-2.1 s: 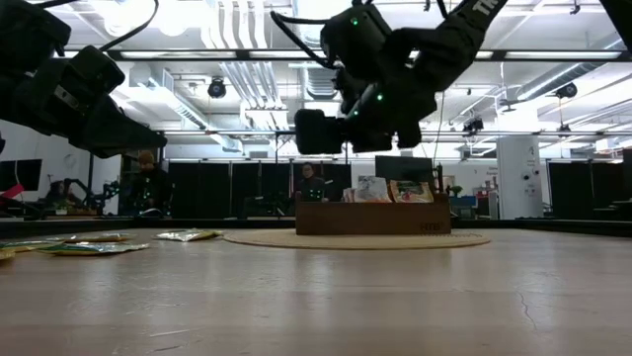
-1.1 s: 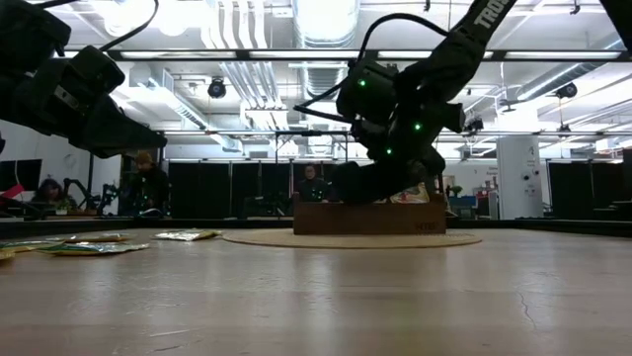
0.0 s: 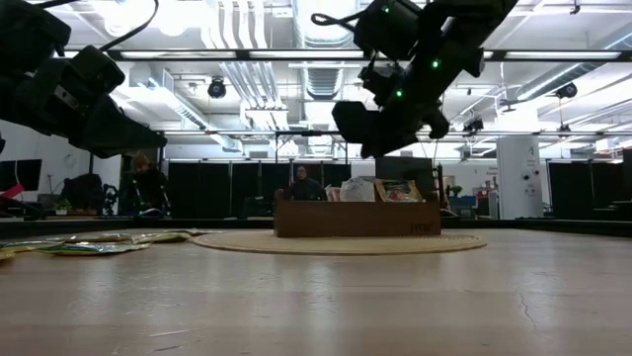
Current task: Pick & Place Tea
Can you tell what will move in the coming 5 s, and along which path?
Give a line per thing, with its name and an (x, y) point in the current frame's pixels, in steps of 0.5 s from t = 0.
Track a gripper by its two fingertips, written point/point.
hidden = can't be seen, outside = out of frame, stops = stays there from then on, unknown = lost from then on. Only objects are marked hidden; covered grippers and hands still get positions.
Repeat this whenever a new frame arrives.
robot's right gripper: (362, 158)/(370, 158) (364, 195)/(369, 194) (354, 191)/(359, 191) (351, 186)/(351, 186) (347, 182)/(347, 182) (348, 229)/(348, 229) (361, 197)/(361, 197) (366, 197)/(366, 197) (367, 226)/(367, 226) (370, 229)/(370, 229) (363, 202)/(363, 202)

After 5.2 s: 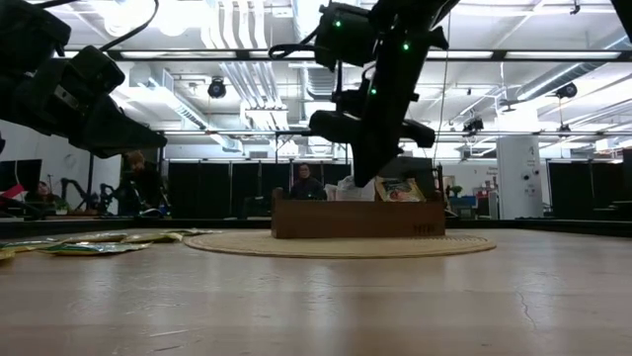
robot's right gripper: (359, 185)/(359, 185) (345, 192)/(345, 192) (303, 182)/(305, 180) (309, 190)/(311, 187) (316, 199)/(317, 198) (322, 206)/(324, 205) (318, 207)/(319, 207) (305, 197)/(305, 197) (300, 191)/(300, 191) (299, 190)/(301, 193) (280, 165)/(284, 170)

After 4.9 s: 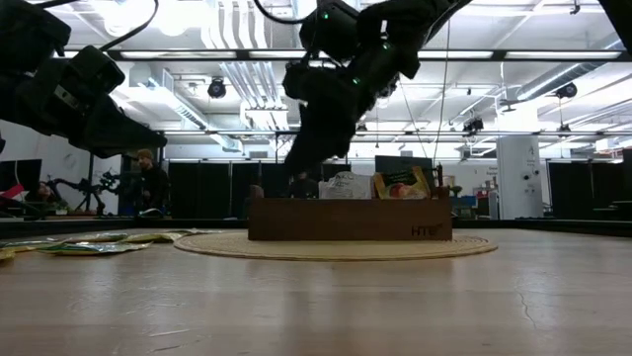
wooden tea box: (350, 219) (350, 219) (350, 219) (354, 219) (359, 219) (363, 219) stops
round woven placemat: (336, 245) (336, 245) (336, 245) (340, 244) (345, 243) (350, 243) (355, 243) stops
robot's right gripper: (285, 171)/(288, 176) (275, 154)/(276, 159) (285, 209)/(285, 209) (302, 249)/(302, 249) (321, 253)/(321, 253) (271, 154)/(271, 154) (276, 102)/(276, 102) (345, 110)/(345, 110) (458, 8)/(457, 8) outside (562, 13)/(562, 13)

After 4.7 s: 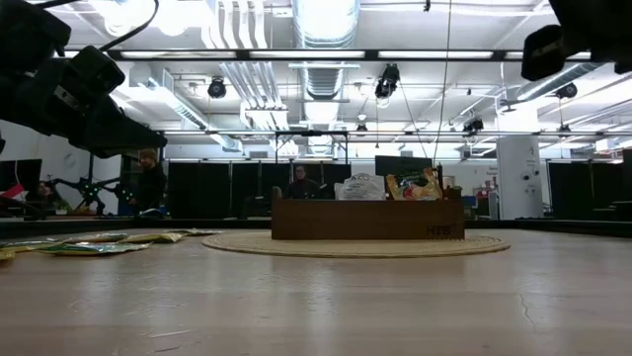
robot's left gripper: (162, 148)/(162, 148) (161, 148)/(161, 148) (163, 145)/(163, 145) (168, 132)/(168, 132) (179, 78)/(179, 78) (166, 25)/(166, 25) outside outside outside outside outside
robot's right gripper: outside (565, 31)/(564, 31) (562, 45)/(562, 46) (562, 49)/(562, 49) (556, 51)/(556, 51) (528, 102)/(527, 102) (528, 110)/(527, 110) stops

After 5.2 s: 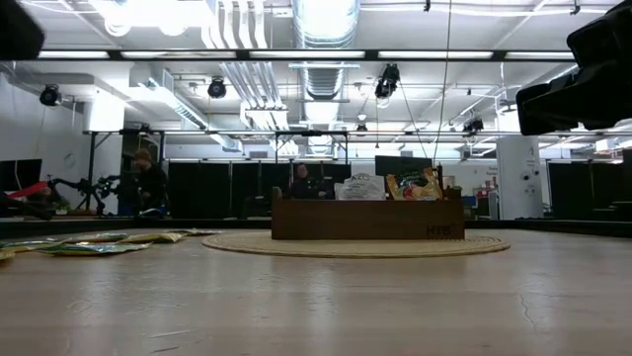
green and yellow tea packet: hidden hidden hidden hidden (36, 159) (148, 160) (226, 151) (281, 157) (288, 164) (282, 171) (282, 174)
robot's left gripper: outside outside outside outside (22, 153)/(22, 153) (165, 150)/(165, 150) (234, 140)/(234, 140) (287, 143)/(287, 143) (296, 141)/(296, 141) (291, 147)/(291, 147) (292, 163)/(292, 163)

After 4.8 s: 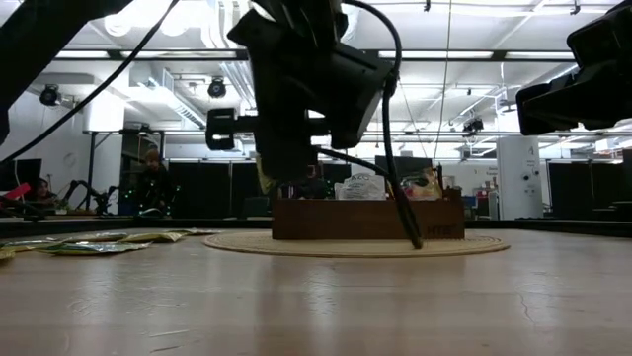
green and yellow tea packet: (278, 175) (288, 173) (308, 158) (308, 165) (304, 174) (298, 182) (294, 188) hidden hidden hidden hidden
robot's left gripper: (285, 161)/(285, 161) (295, 160)/(295, 160) (311, 142)/(311, 142) (311, 149)/(311, 149) (305, 161)/(305, 161) (299, 167)/(299, 167) (301, 178)/(297, 179) (319, 155)/(297, 164) (309, 139)/(295, 152) (289, 68)/(290, 66) (194, 64)/(192, 52)

